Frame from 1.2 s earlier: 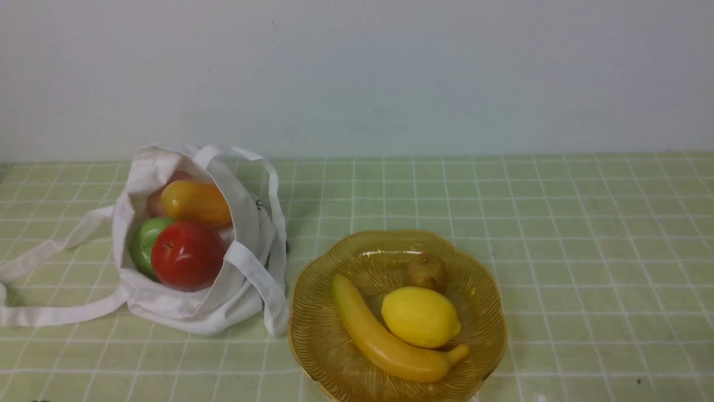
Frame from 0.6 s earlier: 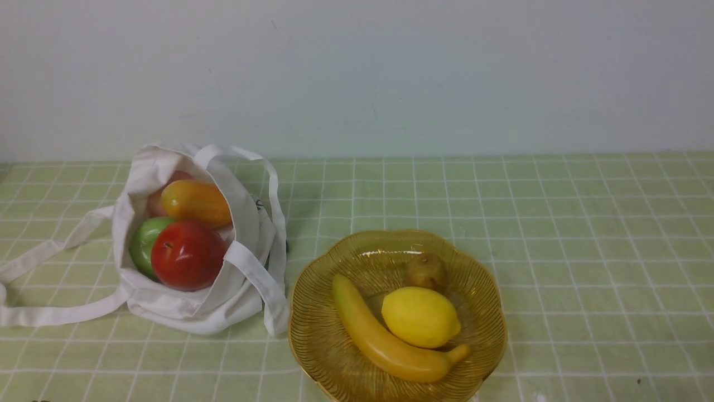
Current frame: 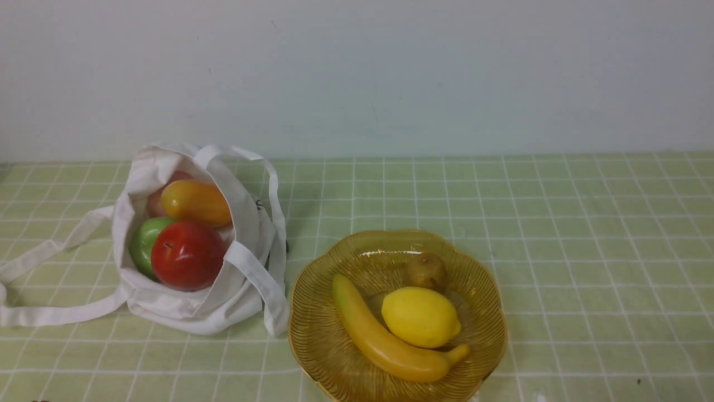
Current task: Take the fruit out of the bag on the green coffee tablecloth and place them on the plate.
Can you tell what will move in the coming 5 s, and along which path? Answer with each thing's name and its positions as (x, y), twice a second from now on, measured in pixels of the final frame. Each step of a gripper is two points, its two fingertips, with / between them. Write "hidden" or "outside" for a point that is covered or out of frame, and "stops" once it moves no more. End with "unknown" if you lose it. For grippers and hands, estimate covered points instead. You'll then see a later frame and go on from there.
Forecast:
red apple: (187, 256) (187, 256) (187, 256) (187, 256) (187, 256) (187, 258) (174, 237) (149, 212) (237, 242) (341, 251) (360, 256)
robot's left gripper: outside outside (106, 400)/(106, 400) (95, 358)/(95, 358) (131, 259)/(178, 252) (148, 244)/(207, 239) (159, 256)/(209, 251) (112, 205)/(171, 202) (165, 219)/(226, 218) (325, 237)/(375, 250) (336, 246)/(390, 261)

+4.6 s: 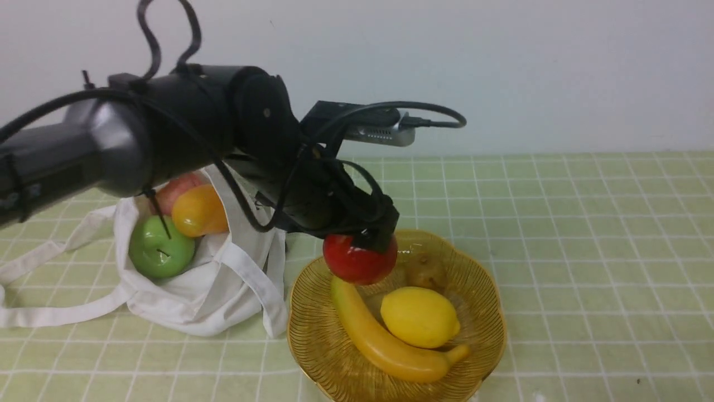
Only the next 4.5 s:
robot's left gripper: (333, 234)/(383, 245) (337, 244)/(391, 260) (324, 160)/(345, 166) (176, 201)/(176, 201) (146, 334)/(146, 334) outside (42, 378)/(42, 378) outside stops

